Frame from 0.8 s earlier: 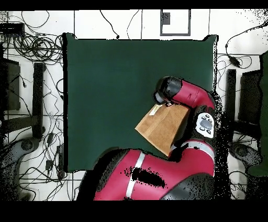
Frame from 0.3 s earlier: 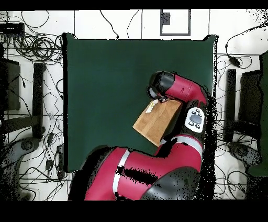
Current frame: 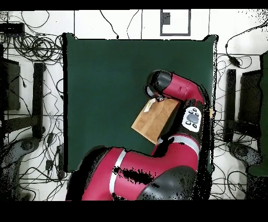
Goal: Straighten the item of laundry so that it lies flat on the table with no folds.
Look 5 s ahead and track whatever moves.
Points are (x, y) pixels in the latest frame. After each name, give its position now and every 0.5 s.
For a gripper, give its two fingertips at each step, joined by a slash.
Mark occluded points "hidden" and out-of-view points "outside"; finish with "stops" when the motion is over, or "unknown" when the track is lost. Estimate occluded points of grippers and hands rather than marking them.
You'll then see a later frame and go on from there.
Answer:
tan towel with white label: (172, 119) (168, 115) (164, 111) (160, 108) (157, 106) (154, 104) (153, 101) (152, 98) stops
gripper: (160, 95)/(160, 95) (155, 92)/(155, 92) (151, 89)/(151, 89) (145, 87)/(145, 87) (143, 85)/(143, 85) (139, 84)/(139, 84) (140, 79)/(140, 79) (140, 75)/(140, 75) (140, 75)/(140, 75) (140, 75)/(140, 75) (140, 74)/(141, 77)

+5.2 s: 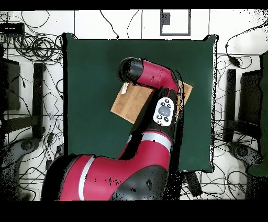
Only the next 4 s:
tan towel with white label: (152, 98) (152, 98) (152, 98) (164, 97) (168, 94) (168, 94) (167, 94) (163, 94) (160, 95)
gripper: (140, 72)/(142, 80) (141, 69)/(143, 77) (151, 75)/(153, 83) (170, 73)/(173, 80) (172, 72)/(176, 79) (171, 72)/(176, 78) (169, 72)/(173, 79) (162, 71)/(164, 78) (157, 72)/(159, 79)

